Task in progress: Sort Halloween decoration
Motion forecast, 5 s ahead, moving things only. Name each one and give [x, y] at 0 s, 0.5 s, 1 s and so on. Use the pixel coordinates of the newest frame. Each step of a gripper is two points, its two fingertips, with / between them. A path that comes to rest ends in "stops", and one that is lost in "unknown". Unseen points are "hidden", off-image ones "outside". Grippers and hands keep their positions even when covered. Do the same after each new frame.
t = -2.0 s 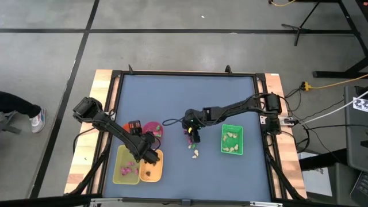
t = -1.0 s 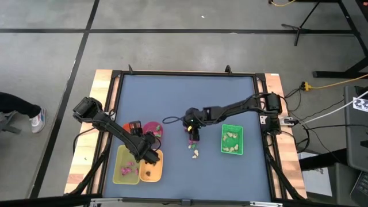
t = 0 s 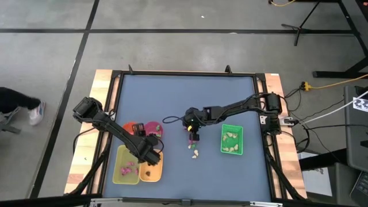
pink miniature decoration: [187, 131] [183, 132] [177, 137] hidden hidden hidden hidden hidden hidden hidden hidden
robot's left gripper: [142, 136]/[143, 142] [153, 137]/[154, 144] [168, 141]/[169, 148] [171, 137]/[172, 144] [172, 137]/[172, 143] [172, 138]/[172, 142] [172, 140]/[172, 140] [168, 149]/[168, 150] [136, 165]/[136, 166] [127, 163]/[128, 165] [126, 162]/[128, 168]
robot's right gripper: [186, 129]/[186, 128] [182, 134]/[182, 133] [175, 141]/[174, 140] [174, 141]/[174, 140] [173, 141]/[173, 140] [172, 142]/[172, 141] [172, 140]/[172, 140] [171, 141]/[171, 138] [175, 140]/[176, 136] [183, 139]/[182, 134] [193, 134]/[189, 129]

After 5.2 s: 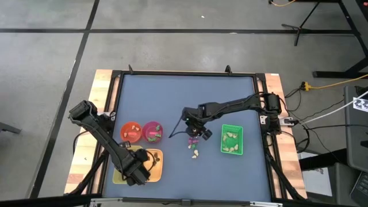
robot's left gripper: [128, 161]/[129, 167] [128, 160]/[130, 167] [128, 160]/[130, 167] [135, 165]/[136, 171] [155, 162]/[157, 167] [169, 146]/[171, 152] [176, 145]/[176, 151] [176, 145]/[176, 151] [176, 148]/[176, 150] stops
robot's right gripper: [193, 134]/[189, 129] [193, 130]/[189, 126] [193, 129]/[192, 128] [192, 131]/[192, 130] [184, 135]/[183, 135] [180, 146]/[180, 145] [181, 149]/[181, 148] [178, 151]/[178, 151] stops

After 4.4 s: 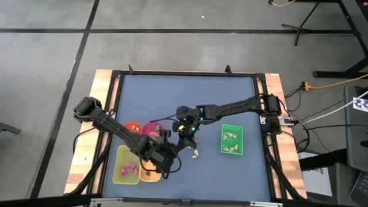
robot's left gripper: [175, 149]/[175, 150] [176, 149]/[176, 150] [176, 147]/[176, 152] [176, 149]/[176, 150] [176, 150]/[176, 150] [161, 164]/[160, 165] [132, 173]/[132, 174] [128, 170]/[129, 174] [128, 168]/[131, 175] stops
robot's right gripper: [178, 150]/[177, 150] [177, 150]/[177, 150] [177, 150]/[177, 149] [177, 150]/[177, 149] [177, 150]/[177, 149] [179, 148]/[179, 143] [183, 146]/[183, 141] [193, 152]/[192, 147] [197, 156]/[192, 152] [198, 152]/[193, 149] [199, 152]/[194, 150]

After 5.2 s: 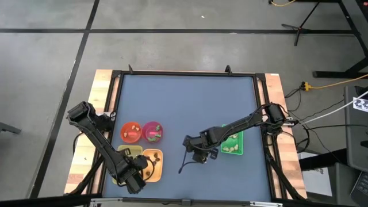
robot's left gripper: [131, 168]/[133, 175] [131, 169]/[133, 176] [131, 169]/[133, 176] [131, 169]/[133, 176] [132, 169]/[134, 176] [133, 171]/[135, 178] [137, 172]/[139, 179] [169, 159]/[171, 166] [193, 151]/[194, 158] [196, 153]/[197, 159] [195, 155]/[195, 162]
robot's right gripper: [198, 153]/[193, 150] [198, 153]/[193, 151] [198, 152]/[194, 151] [198, 152]/[195, 150] [207, 148]/[204, 146] [224, 144]/[221, 142] [232, 143]/[230, 139] [233, 144]/[229, 139] [234, 145]/[230, 139] [245, 140]/[243, 133] [241, 134]/[239, 127]

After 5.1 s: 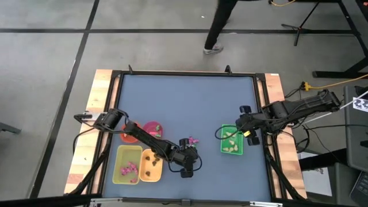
white miniature skull: hidden hidden hidden hidden hidden [206, 97] [215, 85] [216, 85] hidden hidden hidden
robot's left gripper: [195, 155]/[196, 162] [194, 155]/[195, 161] [194, 157]/[194, 159] [194, 157]/[194, 159] [191, 156]/[192, 157] [180, 148]/[180, 150] [180, 147]/[181, 149] [181, 142]/[182, 148] stops
robot's right gripper: [239, 133]/[237, 126] [234, 133]/[233, 126] [229, 134]/[228, 126] [229, 134]/[228, 127] [227, 134]/[225, 127] [224, 134]/[223, 127] [224, 133]/[223, 125] [223, 105]/[225, 98] [217, 82]/[220, 77] [215, 87]/[218, 83] [214, 85]/[218, 81]

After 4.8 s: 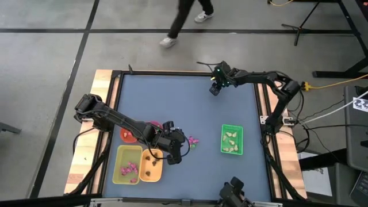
white miniature skull: hidden hidden hidden hidden hidden [193, 109] [185, 124] [180, 133] stops
robot's left gripper: [182, 140]/[183, 146] [182, 140]/[183, 146] [182, 140]/[183, 146] [178, 138]/[179, 144] [174, 132]/[175, 139] [174, 131]/[175, 138] [178, 133]/[177, 140] [183, 134]/[182, 141] stops
robot's right gripper: [213, 86]/[217, 81] [216, 85]/[219, 82] [216, 87]/[217, 85] [215, 87]/[215, 87] [209, 92]/[209, 91] [192, 110]/[192, 109] [180, 129]/[180, 129] [181, 135]/[181, 135] stops

